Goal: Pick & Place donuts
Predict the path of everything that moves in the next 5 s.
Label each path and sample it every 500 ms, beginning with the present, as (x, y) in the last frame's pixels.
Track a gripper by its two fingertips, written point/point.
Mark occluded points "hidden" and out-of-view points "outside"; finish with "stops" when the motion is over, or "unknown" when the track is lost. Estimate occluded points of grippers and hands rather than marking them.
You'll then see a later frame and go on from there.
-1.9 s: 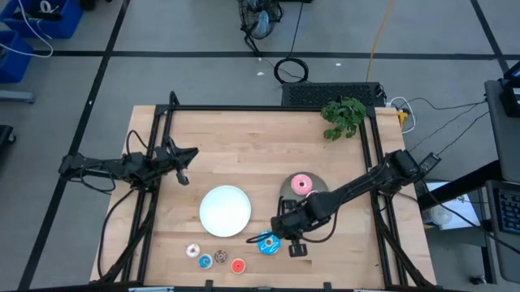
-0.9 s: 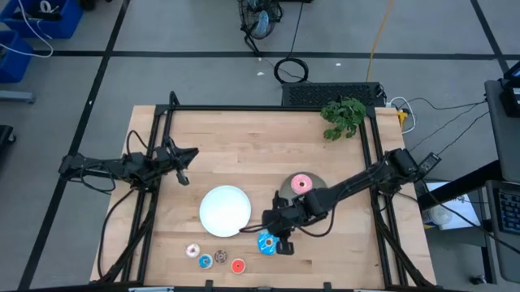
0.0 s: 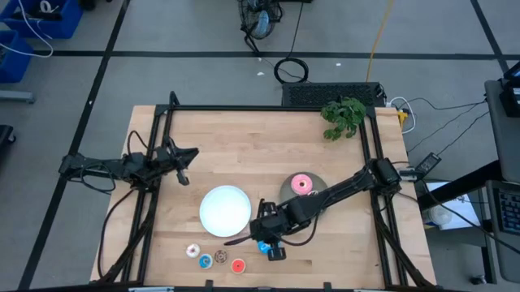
large blue donut: (268, 243) (268, 243) (268, 243) (268, 243) (268, 243) (268, 242) (268, 241) (276, 236) (294, 224) (299, 216) (295, 207)
robot's right gripper: (262, 238)/(262, 238) (262, 240)/(262, 240) (266, 236)/(266, 236) (267, 241)/(266, 235) (267, 243)/(264, 229) (265, 241)/(263, 227) (268, 239)/(267, 227) (268, 234)/(268, 233) (292, 219)/(292, 219) (301, 213)/(301, 212) (290, 202)/(290, 201)

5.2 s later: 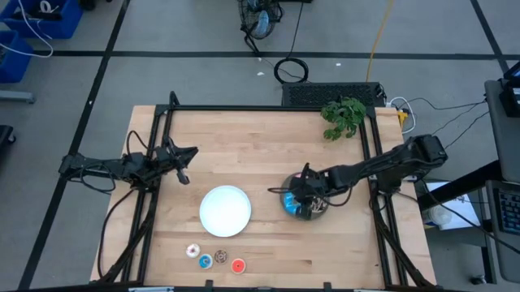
robot's right gripper: (293, 198)/(293, 197) (291, 200)/(291, 200) (292, 200)/(293, 198) (292, 204)/(294, 196) (291, 202)/(294, 192) (288, 199)/(291, 189) (290, 202)/(291, 193) (318, 183)/(318, 182) (325, 183)/(325, 183) (325, 188)/(325, 188) (332, 193)/(332, 193)

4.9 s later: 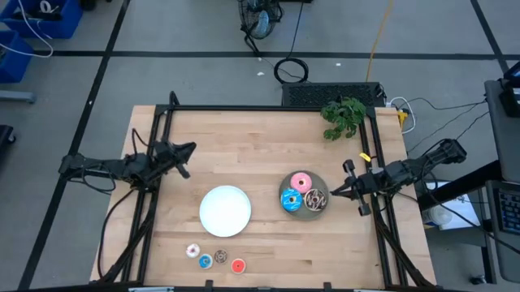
robot's left gripper: (196, 143)/(197, 144) (201, 161)/(201, 163) (212, 182)/(213, 184) (242, 234)/(242, 236) (248, 259)/(248, 263) (246, 259)/(246, 271) (245, 257)/(244, 270) (242, 255)/(240, 267) (241, 256)/(239, 267) (243, 258)/(241, 269) (239, 264)/(239, 265)
robot's right gripper: (332, 193)/(332, 193) (333, 191)/(333, 191) (331, 177)/(331, 177) stops

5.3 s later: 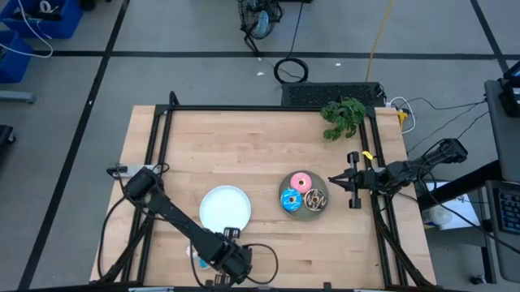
robot's left gripper: (236, 258)/(236, 259) (228, 213)/(228, 215) (235, 203)/(235, 204) (235, 203)/(235, 205) (236, 197)/(237, 205) (235, 191)/(238, 205) (231, 195)/(233, 206) (235, 202)/(236, 209) (234, 191)/(238, 210) (238, 201)/(238, 205) (237, 196)/(239, 210)
robot's right gripper: (330, 179)/(330, 179) (330, 179)/(330, 179) (329, 179)/(329, 179) (329, 179)/(329, 179) (329, 179)/(329, 179) (329, 179)/(329, 179) (329, 179)/(329, 179) (329, 179)/(329, 179) (329, 179)/(329, 179) (325, 186)/(325, 186) (300, 202)/(300, 202)

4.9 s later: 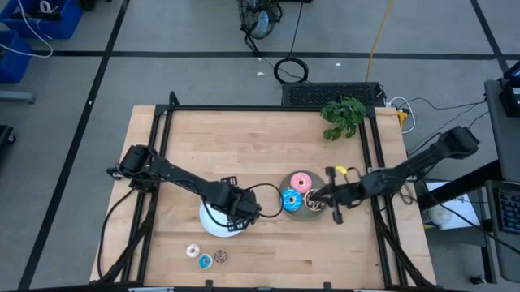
robot's left gripper: (237, 197)/(239, 209) (236, 190)/(239, 206) (236, 188)/(240, 203) (237, 193)/(242, 207) (238, 196)/(242, 210) (239, 198)/(243, 213) (237, 198)/(242, 213) (228, 197)/(233, 213) (219, 201)/(224, 217) (218, 206)/(223, 222) (218, 206)/(223, 222)
robot's right gripper: (308, 198)/(308, 198) (277, 202)/(277, 202) (259, 208)/(259, 208) (249, 213)/(249, 213) (245, 209)/(245, 209) (244, 214)/(244, 214) (242, 215)/(242, 215) (262, 214)/(262, 214) (305, 194)/(305, 194) (324, 189)/(324, 189) (335, 197)/(335, 197)

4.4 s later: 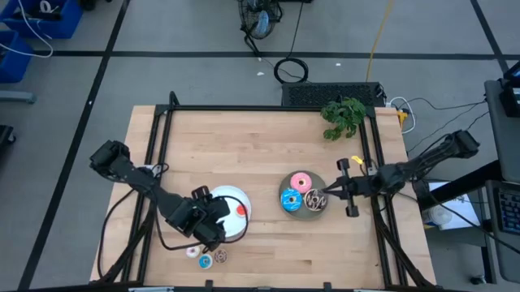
robot's left gripper: (218, 205)/(224, 221) (218, 207)/(223, 223) (222, 210)/(227, 227) (222, 247)/(224, 265) (224, 260)/(225, 278) (222, 254)/(222, 271) (223, 258)/(224, 269) (221, 266)/(221, 267) (216, 240)/(216, 240) (218, 211)/(218, 213) (221, 206)/(221, 206)
robot's right gripper: (322, 190)/(322, 190) (335, 197)/(335, 197) (338, 191)/(337, 191) stops

